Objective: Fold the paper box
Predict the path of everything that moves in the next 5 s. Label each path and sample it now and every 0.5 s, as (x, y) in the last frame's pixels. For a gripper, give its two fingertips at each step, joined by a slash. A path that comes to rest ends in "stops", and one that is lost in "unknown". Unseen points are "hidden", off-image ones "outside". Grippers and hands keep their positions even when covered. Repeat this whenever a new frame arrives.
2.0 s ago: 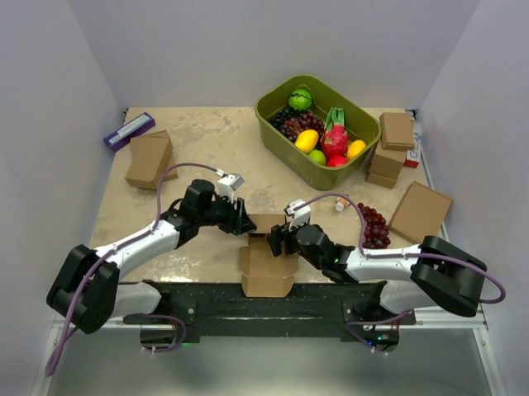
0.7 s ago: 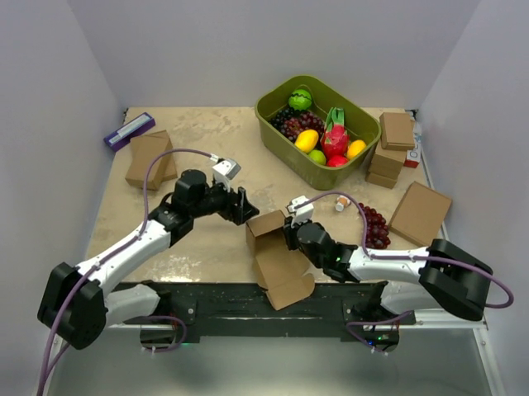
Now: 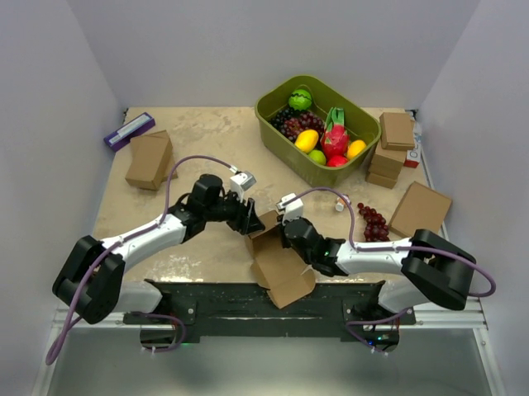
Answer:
brown paper box: (278, 257) (278, 256) (279, 251) (279, 249) (279, 248) (279, 248) (276, 247) (272, 244) (274, 230) (277, 219) (279, 225)
robot's left gripper: (256, 219)/(265, 227) (256, 218)/(265, 226) (254, 218)/(266, 228) (247, 211)/(262, 222) (245, 172)/(264, 187) (242, 182)/(260, 196) (242, 181)/(260, 196) (245, 185)/(262, 199) (244, 184)/(262, 199) (258, 176)/(268, 201) (274, 185)/(280, 214)
robot's right gripper: (279, 225)/(280, 224) (280, 221)/(281, 221) (277, 223)/(288, 220) (281, 229)/(306, 224) (312, 250)/(334, 256) (312, 265)/(325, 272) (305, 262)/(312, 269) (304, 258)/(309, 263) (311, 253)/(311, 253) (307, 210)/(307, 210) (303, 212)/(303, 212)

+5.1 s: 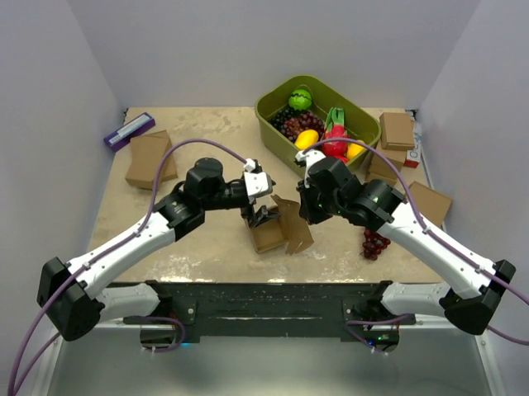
brown paper box: (279, 226) (279, 230) (272, 230) (253, 217) (250, 211) (249, 208) (251, 209) (251, 210) (252, 212) stops
small toy ice cream cone: hidden hidden hidden (342, 202) hidden hidden hidden hidden (301, 218) (261, 235) hidden
robot's left gripper: (276, 185)/(282, 213) (282, 193)/(285, 212) (286, 206)/(286, 206) (246, 185)/(246, 185) (232, 180)/(232, 180) (231, 179)/(231, 179) (232, 180)/(232, 180) (233, 181)/(233, 181) (236, 182)/(236, 182) stops
robot's right gripper: (302, 212)/(302, 212) (299, 215)/(299, 215) (289, 218)/(309, 208) (321, 192)/(353, 193) (329, 208)/(354, 214) (335, 203)/(354, 211) (338, 207)/(346, 211) (342, 212)/(349, 214) (305, 228)/(310, 225) (264, 246)/(269, 240) (253, 244)/(258, 239)

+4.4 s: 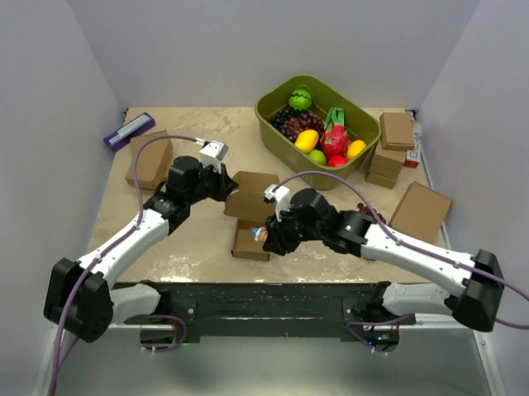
brown paper box: (252, 215) (252, 216) (252, 217) (252, 217) (252, 218) (253, 217) (259, 218) (268, 216) (269, 212) (262, 199) (262, 198)
small toy ice cream cone: (261, 235) hidden hidden (258, 243) (258, 243) (261, 242) (268, 240) (277, 235) (278, 230) (264, 219) (265, 215)
robot's left gripper: (237, 184)/(237, 184) (237, 184)/(237, 184) (238, 185)/(238, 185) (239, 186)/(239, 186) (239, 186)/(239, 186) (240, 186)/(240, 186) (230, 178)/(249, 192) (230, 187)/(248, 204) (243, 206)/(244, 207) (243, 189)/(243, 189) (248, 186)/(248, 186)
robot's right gripper: (265, 245)/(270, 240) (254, 243)/(258, 238) (253, 243)/(260, 236) (249, 238)/(264, 224) (270, 218)/(291, 210) (279, 212)/(279, 211) (283, 206)/(283, 206) (288, 201)/(288, 201) (287, 197)/(287, 197) (283, 191)/(283, 191) (282, 190)/(282, 190)

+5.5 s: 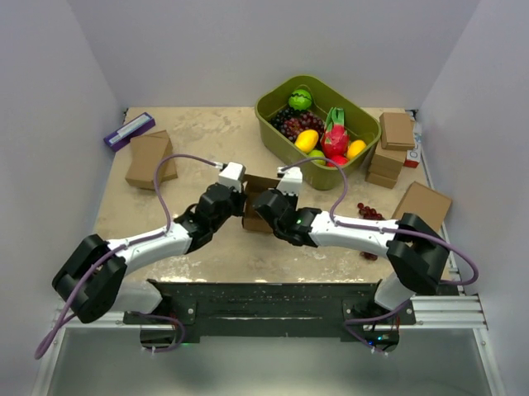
brown paper box: (261, 204) (263, 213) (263, 216) (263, 217) (257, 220) (259, 222) (257, 224) (255, 225) (261, 228) stops
robot's left gripper: (247, 195)/(247, 195) (249, 210)/(249, 210) (248, 214)/(248, 214) (246, 213)/(246, 213) (235, 215)/(248, 218) (221, 222)/(237, 227) (231, 202)/(248, 208) (229, 211)/(245, 216) (230, 203)/(251, 214) (233, 209)/(252, 224) (232, 208)/(251, 224)
robot's right gripper: (277, 200)/(279, 200) (279, 216)/(284, 217) (271, 221)/(288, 222) (275, 239)/(296, 236) (268, 213)/(291, 210) (252, 194)/(272, 193) (255, 217)/(268, 216) (252, 222)/(268, 220) (266, 210)/(289, 205) (275, 221)/(296, 220) (279, 222)/(288, 224)

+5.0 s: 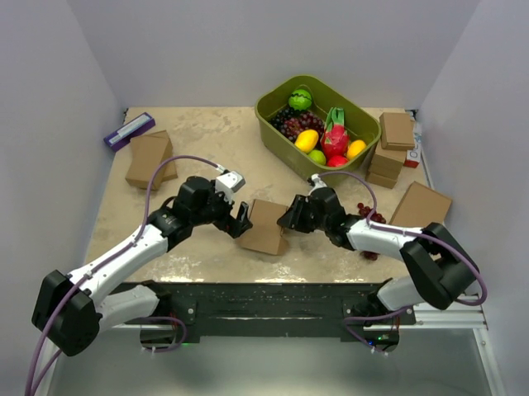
brown paper box: (264, 227) (269, 228) (272, 230) (274, 233) (274, 236) (276, 235) (275, 232) (275, 230) (271, 231) (262, 237) (259, 241)
robot's left gripper: (233, 208)/(251, 224) (231, 213)/(252, 224) (235, 217)/(254, 216) (244, 227)/(260, 223) (253, 230)/(264, 226) (251, 233)/(264, 230) (249, 235)/(261, 231) (258, 236)/(265, 232) (260, 237)/(267, 232) (246, 246)/(252, 239) (243, 250)/(248, 242)
robot's right gripper: (280, 221)/(286, 223) (286, 219)/(286, 219) (289, 223)/(289, 223) (289, 225)/(289, 225) (290, 227)/(290, 227) (291, 225)/(291, 225) (290, 221)/(291, 221) (290, 221)/(292, 221) (274, 221)/(295, 206) (256, 272)/(272, 244) (253, 274)/(267, 248)

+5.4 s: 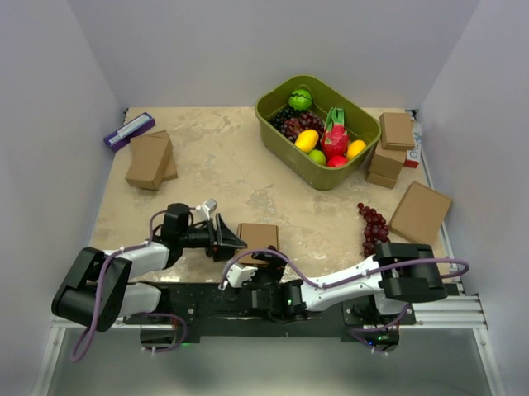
brown paper box: (257, 244) (256, 245) hidden hidden (253, 235) (253, 235) (253, 235) (253, 235) (256, 234) stops
robot's left gripper: (241, 254)/(246, 246) (240, 257)/(246, 246) (221, 228)/(234, 223) (212, 212)/(229, 210) (212, 219)/(228, 218) (209, 207)/(227, 212) (216, 209)/(233, 219) (221, 216)/(231, 222) (235, 225)/(237, 225) (240, 223)/(241, 223) (240, 225)/(241, 225)
robot's right gripper: (258, 267)/(269, 245) (261, 263)/(269, 249) (261, 262)/(268, 244) (261, 254)/(268, 236) (258, 247)/(269, 221) (256, 231)/(275, 207) (276, 235)/(298, 225) (278, 230)/(287, 227) (278, 229)/(279, 229) stops

